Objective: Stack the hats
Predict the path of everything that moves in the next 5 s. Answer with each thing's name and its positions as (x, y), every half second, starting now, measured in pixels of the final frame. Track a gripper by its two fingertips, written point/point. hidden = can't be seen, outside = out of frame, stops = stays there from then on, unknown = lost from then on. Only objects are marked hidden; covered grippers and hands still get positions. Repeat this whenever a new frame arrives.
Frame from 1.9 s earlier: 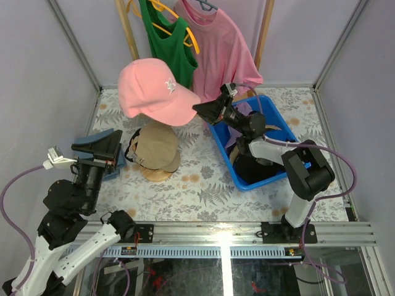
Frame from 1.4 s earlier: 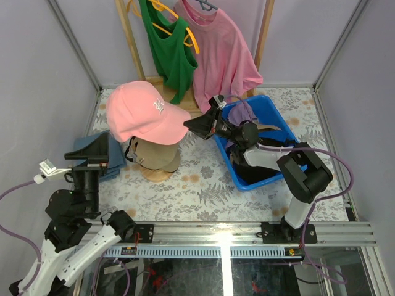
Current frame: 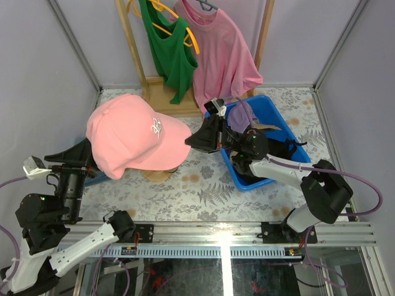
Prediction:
pink cap: (133, 136) (133, 135) (137, 132) (146, 132) (157, 133) (165, 135) (167, 136) (167, 132) (166, 133) (165, 135) (165, 136)
robot's left gripper: (105, 141)/(98, 134) (105, 142)/(103, 140) (103, 140)/(102, 140) (117, 135)/(117, 135) (133, 137)/(133, 137) (136, 139)/(136, 139) (134, 140)/(135, 140) (136, 131)/(136, 131) (128, 128)/(128, 128) (128, 135)/(128, 134) (126, 137)/(126, 137)
robot's right gripper: (184, 141)/(184, 141) (184, 141)/(184, 141) (179, 138)/(179, 138) (188, 128)/(188, 128) (193, 131)/(193, 131) (196, 130)/(195, 131) (198, 126)/(197, 130) (197, 124)/(196, 127) (197, 125)/(196, 129) (197, 128)/(196, 132) (197, 131)/(198, 135)

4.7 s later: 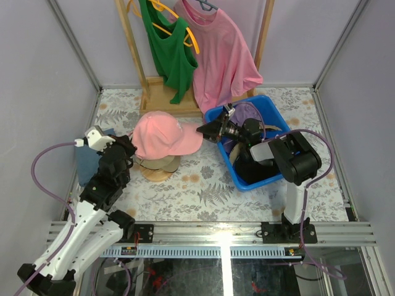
blue plastic bin: (256, 142) (256, 142) (256, 142) (256, 142) (256, 142) (257, 142) (260, 142) (271, 141) (278, 141) stops
purple cap: (242, 124) (242, 124) (242, 124) (242, 124) (243, 124) (244, 124) (246, 124) (259, 121) (268, 121) stops
beige cap: (252, 141) (252, 141) (252, 141) (252, 141) (252, 141) (252, 141) (254, 141) (266, 140) (273, 139) stops
black cap: (261, 161) (261, 161) (261, 161) (261, 161) (261, 161) (261, 161) (262, 161) (271, 160) (277, 159) stops
robot's right gripper: (197, 129)/(197, 133) (197, 131)/(198, 135) (199, 131)/(202, 135) (193, 129)/(197, 131) (191, 135)/(197, 137) (197, 137)/(204, 138) (203, 129)/(212, 130) (215, 123)/(225, 124) (220, 126)/(231, 127) (195, 138)/(204, 139) (191, 146)/(200, 149)

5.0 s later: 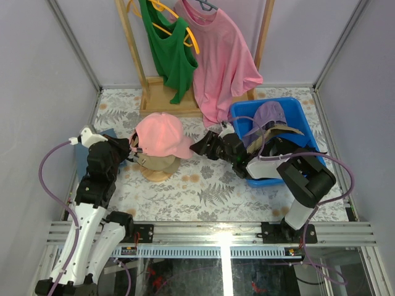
blue plastic bin: (277, 141) (277, 141) (277, 141) (279, 141) (286, 141) (292, 140) stops
purple cap: (266, 122) (266, 122) (266, 122) (267, 122) (270, 124) (274, 125) stops
beige cap: (273, 139) (273, 139) (273, 139) (275, 139) (281, 138) (288, 137) stops
black cap: (278, 158) (278, 158) (278, 158) (281, 159) (291, 159) (303, 157) stops
robot's right gripper: (191, 147)/(200, 150) (189, 144)/(196, 148) (189, 146)/(196, 151) (185, 161)/(199, 163) (219, 165)/(235, 168) (210, 156)/(225, 159) (187, 157)/(197, 160) (181, 150)/(188, 155) (178, 152)/(183, 158) (182, 156)/(185, 159) (185, 159)/(185, 159)

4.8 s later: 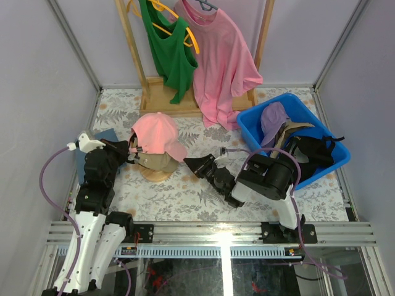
pink cap: (157, 135) (159, 136) (159, 136) (158, 136) (156, 133) (154, 132) (154, 132) (154, 133) (147, 127) (146, 126) (146, 130)
tan cap: (156, 148) (157, 148) (157, 147) (156, 147) (156, 145) (155, 144) (154, 144) (154, 144) (150, 143) stops
robot's left gripper: (127, 141)/(127, 141) (126, 141)/(126, 141) (127, 141)/(127, 141) (127, 141)/(127, 141) (127, 143)/(127, 143) (127, 143)/(127, 143) (127, 144)/(127, 143) (127, 144)/(127, 143) (127, 134)/(127, 134) (131, 133)/(131, 133) (133, 144)/(134, 144)
robot's right gripper: (184, 158)/(185, 159) (183, 160)/(186, 162) (176, 163)/(180, 168) (176, 156)/(179, 162) (175, 148)/(177, 155) (176, 150)/(176, 150) (179, 153)/(179, 153) (180, 153)/(183, 156) (183, 158)/(187, 160) (182, 158)/(187, 159) (178, 154)/(187, 153)

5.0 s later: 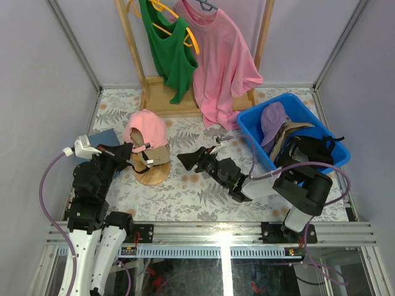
pink cap: (146, 129) (144, 133) (144, 136) (145, 138) (148, 133) (152, 132) (154, 135) (156, 138) stops
round wooden hat stand: (152, 169) (152, 169) (152, 169) (152, 169) (153, 164) (153, 160) stops
robot's left gripper: (133, 143)/(134, 143) (132, 154)/(132, 154) (135, 161)/(135, 161) (134, 159)/(134, 159) (133, 149)/(134, 149) (128, 141)/(129, 141) (128, 128)/(128, 127) (130, 123)/(131, 123) stops
robot's right gripper: (178, 155)/(187, 154) (176, 151)/(188, 147) (168, 136)/(183, 130) (153, 108)/(167, 100) (149, 109)/(162, 101) (152, 117)/(160, 111) (156, 123)/(162, 119) (163, 134)/(175, 127) (181, 148)/(195, 146) (182, 158)/(190, 162) (178, 153)/(184, 159)

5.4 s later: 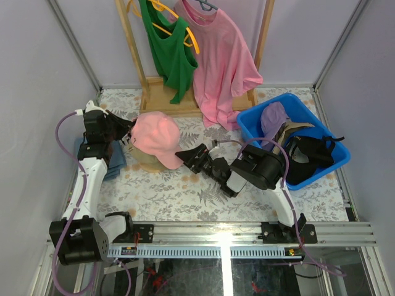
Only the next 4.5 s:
pink cap: (157, 138) (156, 139) (154, 141) (153, 142) stops
robot's left gripper: (132, 122)/(132, 121) (131, 121)/(132, 121) (131, 121)/(131, 121) (127, 122)/(127, 122) (124, 124)/(125, 124) (124, 128)/(124, 128) (124, 130)/(124, 129) (122, 132)/(125, 128) (117, 135)/(123, 127) (112, 139)/(119, 128)
robot's right gripper: (176, 153)/(182, 159) (180, 158)/(181, 159) (182, 158)/(183, 160) (183, 159)/(184, 160) (182, 163)/(182, 164) (179, 163)/(179, 164) (178, 165)/(178, 165) (184, 169)/(185, 170) (185, 160)/(188, 162) (188, 148)/(195, 148)

